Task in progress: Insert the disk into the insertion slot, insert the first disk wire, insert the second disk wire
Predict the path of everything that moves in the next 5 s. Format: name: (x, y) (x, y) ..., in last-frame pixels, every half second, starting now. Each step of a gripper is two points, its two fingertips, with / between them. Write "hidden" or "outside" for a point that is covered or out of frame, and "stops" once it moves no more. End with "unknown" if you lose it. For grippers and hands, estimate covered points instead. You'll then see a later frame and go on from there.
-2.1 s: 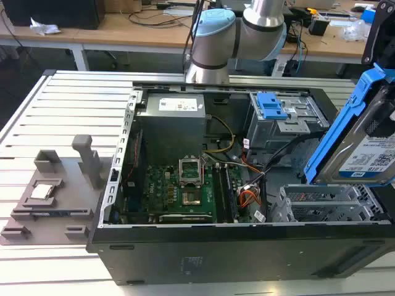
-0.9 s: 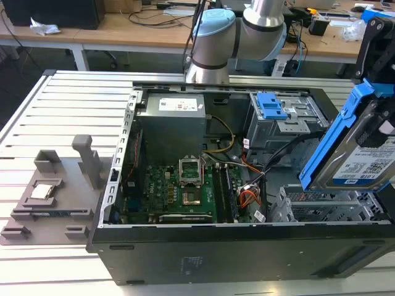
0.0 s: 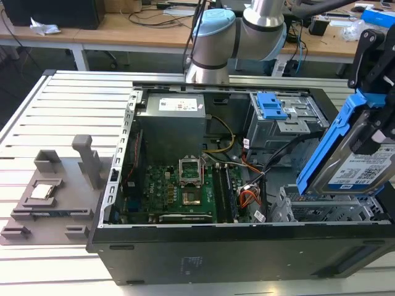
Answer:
hard disk in blue caddy: (367, 148) (362, 152) (357, 152) (353, 155) (350, 158) (347, 160) (345, 162) (344, 163) (342, 165) (340, 167) (339, 169)
gripper: (351, 130)/(362, 147) (346, 137)/(357, 153) (340, 136)/(351, 151) (337, 139)/(347, 154) (334, 141)/(344, 157) (332, 143)/(341, 159) (330, 146)/(339, 161) (329, 148)/(338, 163) (328, 149)/(337, 164) (327, 150)/(336, 166) (326, 153)/(334, 168)

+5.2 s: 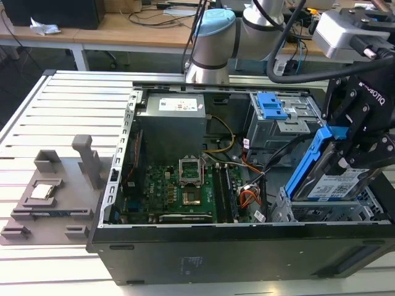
hard disk in blue caddy: (338, 170) (337, 172) (335, 174) (321, 193) (307, 212) stops
gripper: (325, 154)/(334, 169) (323, 157)/(331, 172) (322, 159)/(330, 174) (322, 159)/(330, 174) (321, 157)/(332, 176) (324, 165)/(327, 169) (326, 166)/(326, 167) (326, 166)/(326, 167) (326, 166)/(326, 167) (327, 168)/(327, 168) (332, 167)/(332, 167)

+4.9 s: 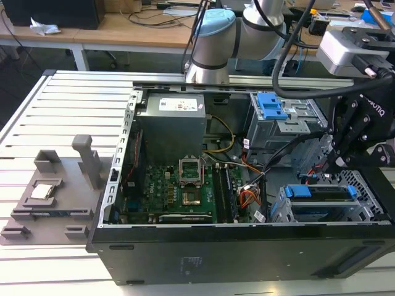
gripper: (331, 168)/(331, 168) (332, 161)/(332, 161) (327, 148)/(327, 148) (331, 147)/(331, 147) (343, 150)/(343, 150) (345, 153)/(346, 153) (348, 156)/(348, 156) (349, 157)/(349, 157) (350, 157)/(350, 157) (347, 155)/(353, 160) (344, 153)/(356, 164)

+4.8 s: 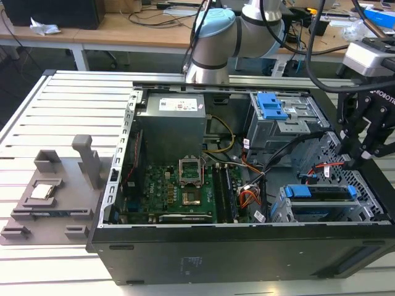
red-orange power wire with black plug: (333, 165) (333, 165) (333, 165) (333, 165) (333, 165) (334, 165) (333, 164) (328, 164) (322, 167) (320, 169) (319, 170)
gripper: (345, 153)/(354, 161) (342, 157)/(354, 168) (345, 158)/(357, 169) (349, 162)/(353, 165) (349, 162)/(352, 165) (350, 161)/(354, 164) (351, 160)/(354, 163) (344, 160)/(347, 163) (335, 163)/(338, 166) (336, 170)/(339, 173) (335, 171)/(337, 174)

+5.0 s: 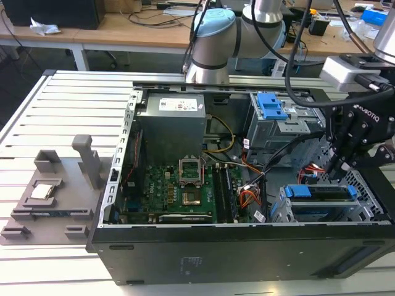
red-orange power wire with black plug: (319, 170) (319, 172) (319, 173) (320, 175) (320, 177) (320, 178) (320, 179) (319, 180) (319, 180) (322, 180) (323, 180)
gripper: (335, 171)/(337, 174) (333, 169)/(335, 172) (333, 169)/(335, 173) (334, 177)/(336, 181) (334, 179)/(336, 183) (334, 181)/(336, 184) (334, 182)/(336, 185) (333, 183)/(335, 187) (331, 182)/(336, 189) (338, 172)/(343, 179) (343, 161)/(348, 169)

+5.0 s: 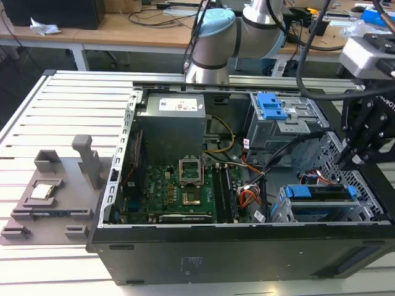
gripper: (343, 161)/(348, 169) (349, 156)/(349, 156) (349, 156)/(349, 156) (349, 156)/(349, 156) (346, 151)/(352, 161) (334, 154)/(341, 164) (314, 156)/(320, 166) (312, 162)/(318, 172) (312, 167)/(319, 176) (308, 169)/(315, 178) (308, 174)/(315, 183)

